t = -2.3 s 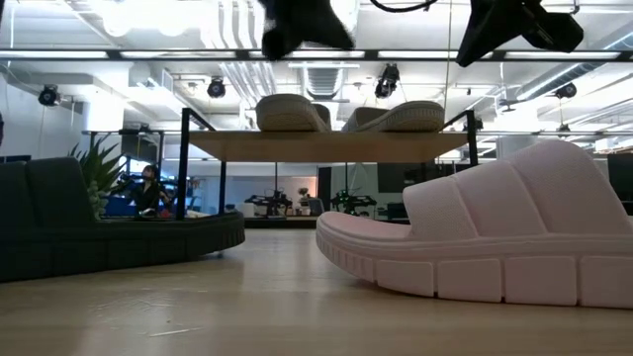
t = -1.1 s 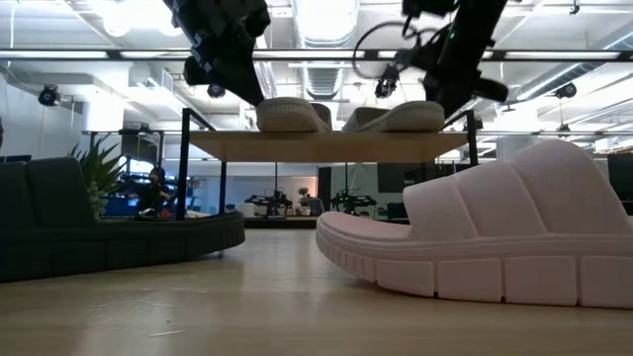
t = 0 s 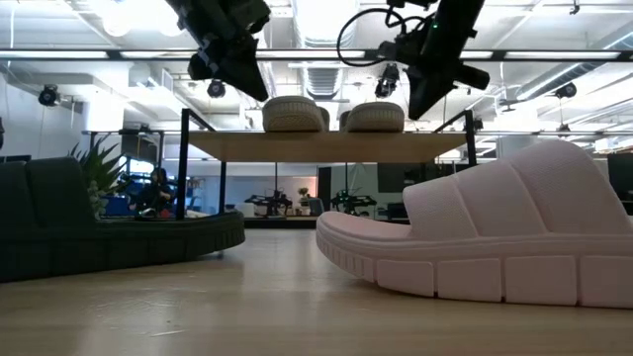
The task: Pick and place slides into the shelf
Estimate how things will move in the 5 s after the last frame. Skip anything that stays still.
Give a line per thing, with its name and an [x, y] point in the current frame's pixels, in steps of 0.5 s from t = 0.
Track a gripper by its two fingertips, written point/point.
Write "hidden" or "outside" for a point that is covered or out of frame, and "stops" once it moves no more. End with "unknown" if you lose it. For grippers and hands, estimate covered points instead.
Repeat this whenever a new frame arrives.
beige slide: [295, 114] [295, 114] [294, 114] [287, 112] stops
beige slide: [373, 118] [373, 118] [371, 117] [358, 113] [351, 112] stops
robot's left gripper: [261, 94]/[261, 94] [263, 100]/[263, 99] [288, 107]/[288, 107] [295, 108]/[296, 108] [294, 83]/[295, 83] [251, 85]/[251, 85] [246, 83]/[245, 83] [269, 110]/[269, 110] [241, 99]/[240, 99] stops
robot's right gripper: [412, 120]/[412, 120] [396, 123]/[396, 123] [387, 141]/[387, 141] [375, 138]/[375, 139] [392, 125]/[392, 125] [402, 116]/[402, 116] [398, 108]/[399, 109] [398, 97]/[398, 97] [373, 106]/[373, 106] [343, 99]/[344, 99] [346, 106]/[346, 107]

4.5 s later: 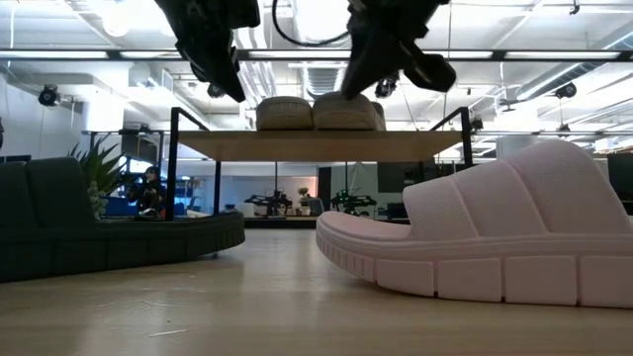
robot's left gripper: [240, 96]/[240, 95] [240, 96]/[240, 95] [240, 96]/[240, 95] [239, 96]/[238, 96] [231, 89]/[231, 89] [232, 89]/[232, 89] [233, 88]/[233, 88] [233, 89]/[233, 88] [233, 89]/[233, 88] [241, 84]/[241, 83] [213, 107]/[213, 106]
robot's right gripper: [343, 99]/[344, 99] [346, 106]/[346, 107] [357, 114]/[358, 114] [368, 104]/[369, 104] [405, 104]/[406, 104] [389, 121]/[390, 121] [382, 123]/[382, 123] [390, 120]/[390, 121] [434, 73]/[435, 74] outside outside

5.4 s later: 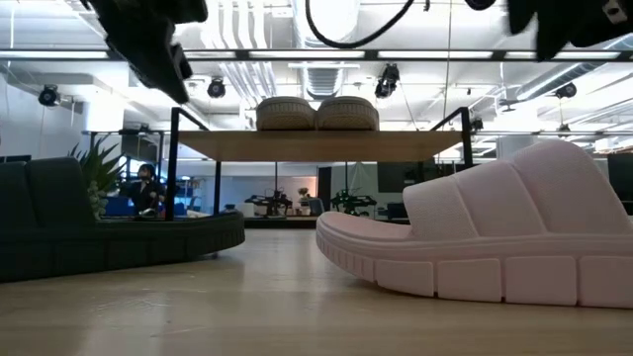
pink slide: [508, 235] [508, 235] [483, 221] [450, 208] [435, 217] [429, 227] [429, 227] [429, 227] [430, 228] [429, 229] [424, 231]
robot's left gripper: [184, 94]/[183, 94] [177, 39]/[176, 38] [179, 38]/[178, 37] [177, 39]/[177, 39] [173, 44]/[173, 43] [174, 43]/[174, 42] [174, 44]/[174, 43] [174, 44]/[174, 43] [174, 44]/[174, 43] [171, 54]/[170, 53] [168, 58]/[168, 57]
robot's right gripper: [523, 37]/[544, 58] [497, 80]/[571, 126] [443, 165]/[496, 201] [367, 163]/[368, 163] [369, 183]/[385, 192] [451, 161]/[474, 161] [528, 201]/[529, 201] [497, 221]/[498, 221] [486, 214]/[487, 214] [488, 230]/[489, 230] [400, 181]/[401, 181]

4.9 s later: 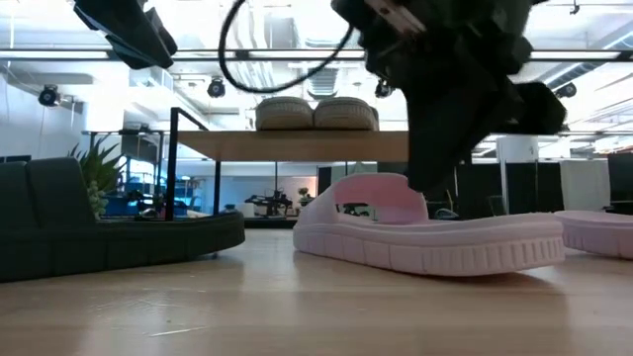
robot's right gripper: [418, 193]/[419, 193] [301, 144]/[302, 144] [306, 194]/[307, 194] [325, 178]/[325, 178] [457, 120]/[457, 120] outside outside outside outside outside outside

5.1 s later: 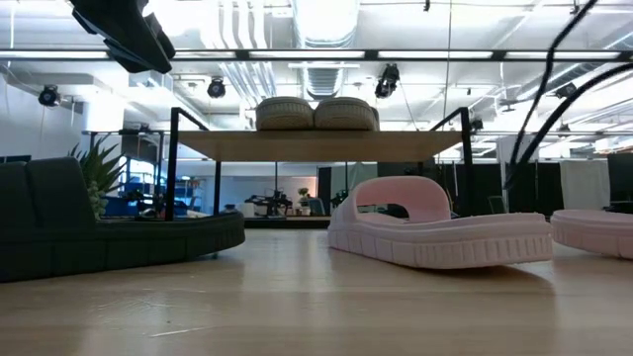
pink slide: [435, 228] [427, 228] [424, 228] stops
pink slide: [601, 232] [588, 230] [580, 230] [579, 230] [589, 231] [582, 238] [570, 245] [559, 253] [562, 200] [565, 146] [570, 208]
robot's right gripper: outside outside outside outside outside outside outside outside outside [578, 87]/[579, 87] [580, 144]/[615, 146]

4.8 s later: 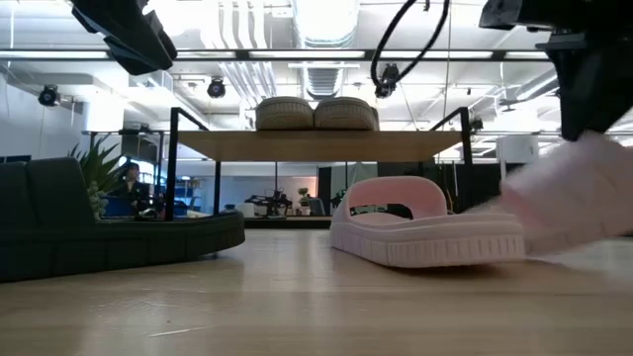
pink slide: [423, 228] [417, 227] [417, 227] [417, 227] [395, 227] [373, 227] [360, 226] stops
pink slide: [566, 200] [576, 221] [576, 221] [578, 225] [570, 231] [563, 237] [564, 235] [577, 223] [580, 221] [570, 194] [587, 219]
robot's right gripper: [572, 141]/[583, 141] outside outside outside outside outside outside [613, 154]/[615, 154] outside outside outside

